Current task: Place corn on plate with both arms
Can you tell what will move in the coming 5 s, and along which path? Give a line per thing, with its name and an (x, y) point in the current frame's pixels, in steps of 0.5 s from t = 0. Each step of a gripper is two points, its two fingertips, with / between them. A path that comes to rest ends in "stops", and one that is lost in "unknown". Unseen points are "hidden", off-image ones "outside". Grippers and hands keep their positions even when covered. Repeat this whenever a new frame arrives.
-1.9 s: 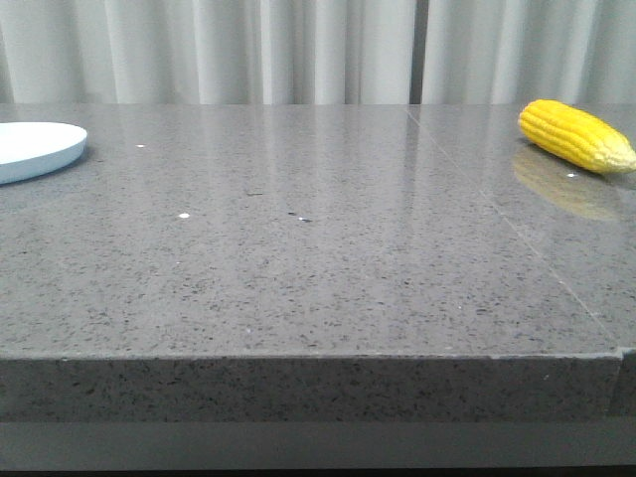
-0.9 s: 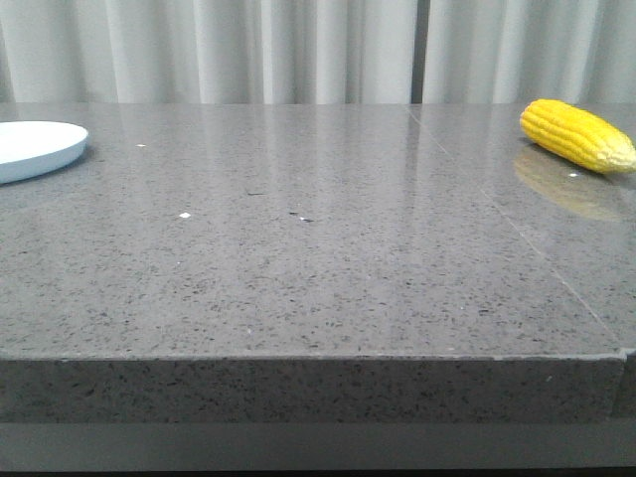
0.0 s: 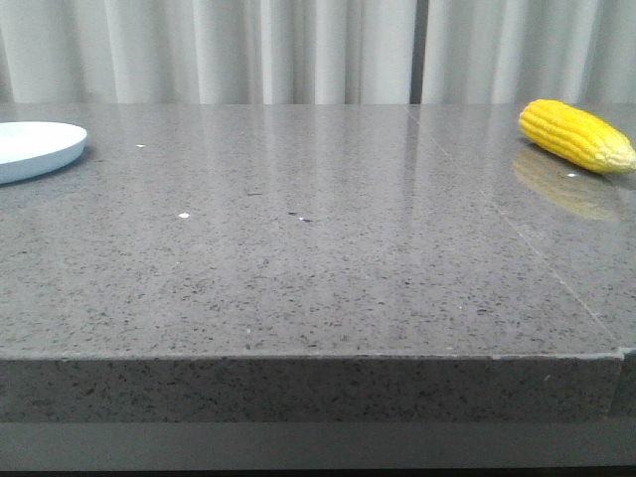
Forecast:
light blue plate: (36, 151) (36, 151) (36, 151) (36, 151) (36, 151) (36, 151) (42, 151) (115, 141) (189, 130) (263, 119) (306, 170)
robot's left gripper: outside outside outside outside outside outside outside outside outside (183, 52)/(184, 52) (228, 106)/(243, 102)

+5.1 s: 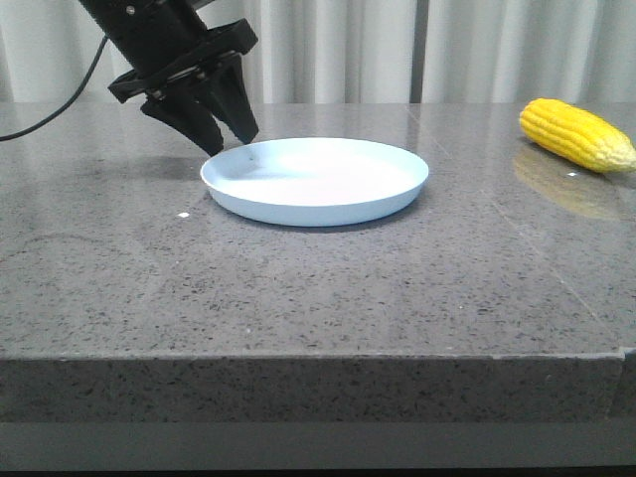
yellow corn cob: (576, 136) (576, 136) (576, 136) (576, 136) (576, 136) (576, 136) (576, 136) (576, 135) (561, 112) (467, 34) (335, 75)
robot's left gripper: (223, 107)/(250, 99) outside outside outside outside outside stops
robot's right gripper: outside outside outside outside outside outside (565, 85)/(634, 82) (537, 148)/(596, 143) (545, 118)/(585, 115) outside (299, 82)/(347, 86)

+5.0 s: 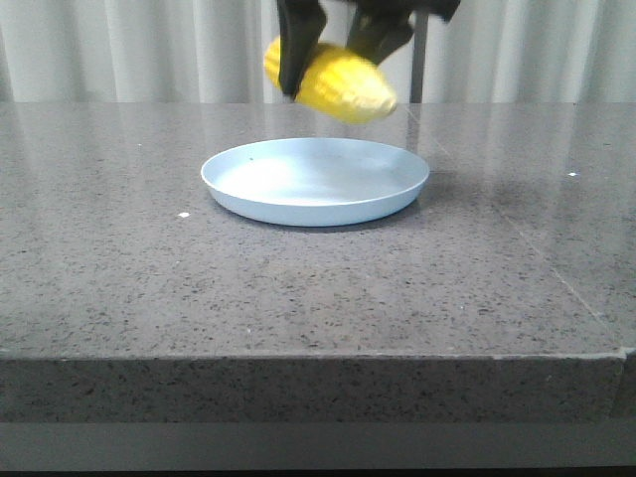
yellow corn cob: (330, 80) (305, 150) stops
robot's right gripper: (298, 88)/(345, 92) (272, 141)/(339, 148) (308, 6)/(387, 15) outside outside outside outside outside outside outside outside

